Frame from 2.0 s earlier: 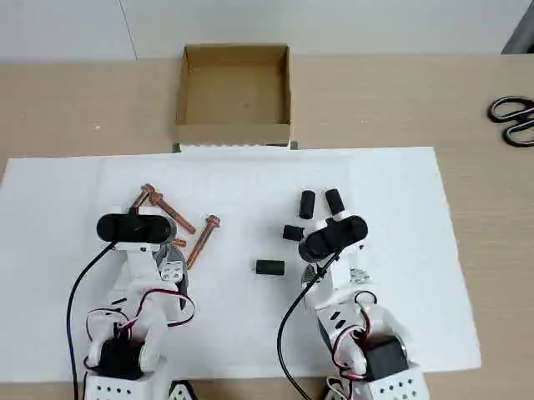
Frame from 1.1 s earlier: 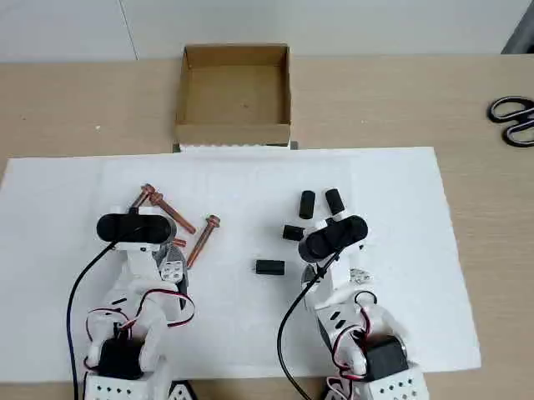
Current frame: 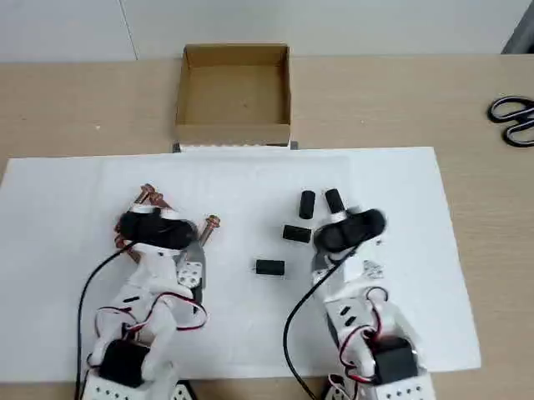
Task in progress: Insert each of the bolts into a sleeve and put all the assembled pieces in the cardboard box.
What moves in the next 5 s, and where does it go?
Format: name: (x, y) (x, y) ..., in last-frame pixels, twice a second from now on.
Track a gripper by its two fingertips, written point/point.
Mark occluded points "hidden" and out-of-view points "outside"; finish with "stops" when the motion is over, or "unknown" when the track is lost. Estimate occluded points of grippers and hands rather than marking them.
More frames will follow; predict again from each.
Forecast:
black sleeve: (335, 201) (335, 201) (335, 201) (335, 201) (335, 201) (336, 201) (337, 202) (336, 203) (322, 209) (324, 210) (349, 209)
black sleeve: (307, 204) (307, 204) (307, 204) (307, 204) (307, 204) (307, 204) (307, 204) (306, 205) (284, 204) (251, 201) (245, 201)
left gripper: (187, 225)/(194, 227) (163, 206)/(170, 206) (122, 206)/(131, 206) (125, 222)/(135, 222) (128, 226)/(139, 226) (131, 227)/(143, 227) (133, 227)/(147, 227) (135, 229)/(148, 229) (137, 232)/(150, 232) (137, 236)/(151, 236) (136, 240)/(149, 240)
right gripper: (320, 252)/(328, 250) (335, 225)/(345, 223) (327, 193)/(343, 191) (328, 194)/(349, 192) (328, 197)/(349, 194) (327, 200)/(348, 196) (325, 202)/(347, 198) (325, 204)/(344, 199) (313, 210)/(329, 204) (315, 211)/(331, 206) (340, 208)/(357, 205)

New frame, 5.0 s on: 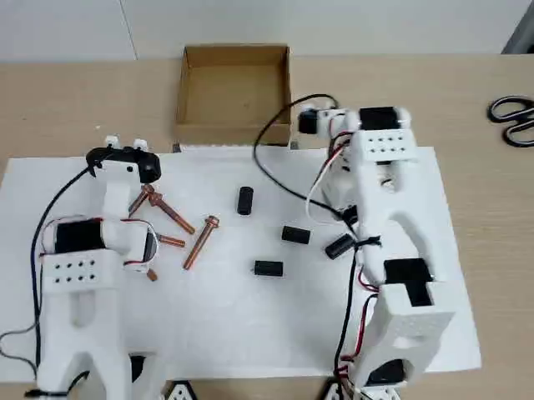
black sleeve: (349, 209) (383, 218) (401, 225) (402, 226) (402, 226) (402, 226) hidden hidden (389, 249) hidden hidden
copper bolt: (201, 242) (201, 242) (201, 242) (201, 242) (201, 242) (204, 244) (197, 237) (186, 222) (178, 203) (161, 197) (187, 213)
left gripper: (136, 240)/(149, 240) (163, 236)/(177, 241) (180, 224)/(199, 231) (192, 224)/(213, 233) (200, 229)/(222, 238) (206, 231)/(221, 238) (199, 223)/(210, 228) (184, 205)/(195, 209) (167, 183)/(180, 185) (146, 187)/(162, 185) (167, 200)/(184, 196)
right gripper: (340, 208)/(357, 205) (375, 214)/(392, 215) (393, 220)/(410, 224) (394, 222)/(411, 225) (394, 222)/(411, 225) (394, 222)/(411, 225) (392, 224)/(409, 227) (387, 232)/(405, 233) (380, 257)/(397, 253) (361, 271)/(377, 265) (302, 255)/(316, 247)

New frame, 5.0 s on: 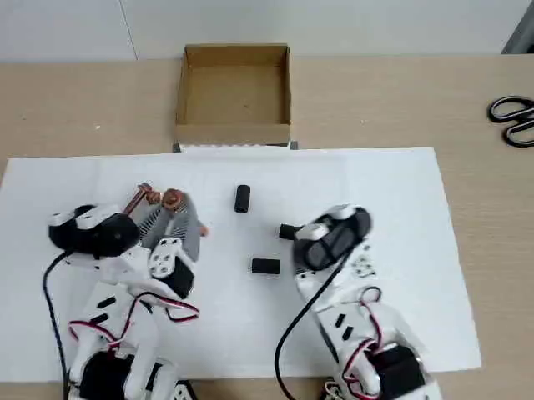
black sleeve: hidden hidden (260, 258) (258, 259) (252, 262) (256, 257) (255, 256) (254, 255) (253, 256) (263, 249) (266, 246)
copper bolt: (187, 213) (211, 222) (230, 230) (233, 232) (232, 231) (228, 229) (233, 232) (240, 240) (247, 252) (263, 250) (267, 247)
left gripper: (167, 200)/(184, 196) (190, 207)/(209, 203) (209, 214)/(229, 209) (213, 215)/(233, 211) (211, 214)/(231, 209) (207, 212)/(227, 208) (213, 216)/(233, 212) (220, 225)/(240, 222) (229, 238)/(248, 238) (235, 239)/(263, 248) (225, 233)/(256, 244)
right gripper: (302, 255)/(316, 247) (269, 260)/(285, 250) (249, 262)/(267, 252) (248, 263)/(265, 253) (241, 266)/(260, 256) (246, 262)/(264, 251) (244, 261)/(262, 249) (244, 260)/(262, 248) (244, 261)/(261, 248) (253, 255)/(270, 242) (256, 251)/(274, 239)

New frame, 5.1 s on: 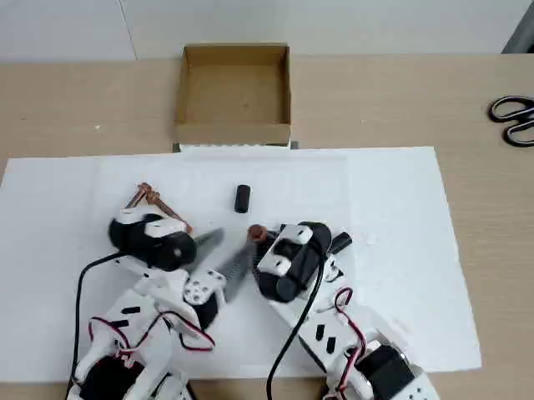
black sleeve: (266, 245) (299, 228) (319, 213) (311, 179) (293, 122) (275, 64) hidden hidden hidden hidden hidden
copper bolt: (267, 246) (301, 229) (321, 213) (311, 178) (293, 121) (275, 63) hidden hidden (272, 103) hidden hidden
left gripper: (222, 231)/(254, 242) (179, 225)/(186, 227) (143, 235)/(151, 236) (145, 241)/(153, 242) stops
right gripper: (256, 251)/(274, 238) (289, 232)/(308, 223) (308, 215)/(328, 209) (300, 181)/(319, 175) (283, 124)/(301, 119) (266, 67)/(284, 62) (264, 77)/(283, 72) (262, 87)/(282, 82) (258, 109)/(283, 103) (242, 134)/(266, 127) (229, 157)/(252, 148)

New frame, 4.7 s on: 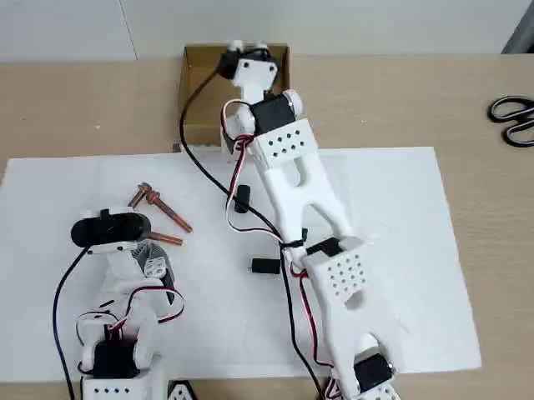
black sleeve: (242, 198) (242, 198) (242, 198) (242, 198) (242, 198) (243, 199) (244, 176) (282, 169) (339, 204) (380, 247) (404, 273)
left gripper: (143, 241)/(151, 242) (143, 241)/(151, 242) (143, 241)/(151, 242) (143, 241)/(151, 242) (143, 241)/(151, 242) (143, 241)/(151, 242) (143, 240)/(151, 241) (133, 228)/(140, 229) (121, 199)/(129, 198) (123, 181)/(134, 175) (137, 190)/(152, 179)
right gripper: (232, 144)/(255, 136) (226, 166)/(250, 156) (223, 187)/(247, 176) (226, 198)/(251, 188) (229, 203)/(252, 193) (234, 200)/(251, 193) (235, 176)/(252, 171) (274, 167)/(292, 166) (331, 199)/(349, 203) (373, 240)/(390, 247) (397, 265)/(414, 275)

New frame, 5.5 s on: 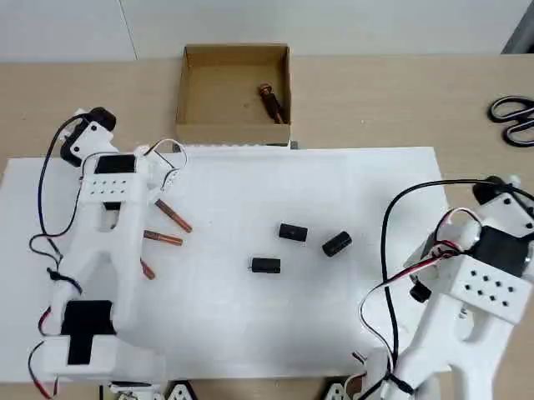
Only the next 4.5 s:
black sleeve: (426, 287) (426, 287) (426, 287) (427, 286) (427, 286) (428, 285) (405, 269) (380, 248) (369, 226) (325, 227)
copper bolt: (169, 212) (169, 212) (169, 212) (168, 212) (167, 213) (165, 213) (156, 174) (144, 144) (125, 167) (130, 217)
left gripper: (146, 200)/(163, 187) (148, 206)/(165, 192) (149, 209)/(166, 195) (150, 210)/(165, 197) (151, 210)/(163, 200) (152, 211)/(161, 203) (143, 168)/(154, 160) (128, 132)/(141, 125) (103, 146)/(119, 138) (108, 199)/(128, 192)
right gripper: (421, 277)/(436, 290) (421, 277)/(436, 290) (421, 277)/(436, 290) (421, 277)/(437, 290) (421, 277)/(437, 289) (422, 276)/(438, 288) (397, 265)/(415, 273) (370, 251)/(390, 252) (359, 231)/(380, 229) (315, 232)/(335, 226)

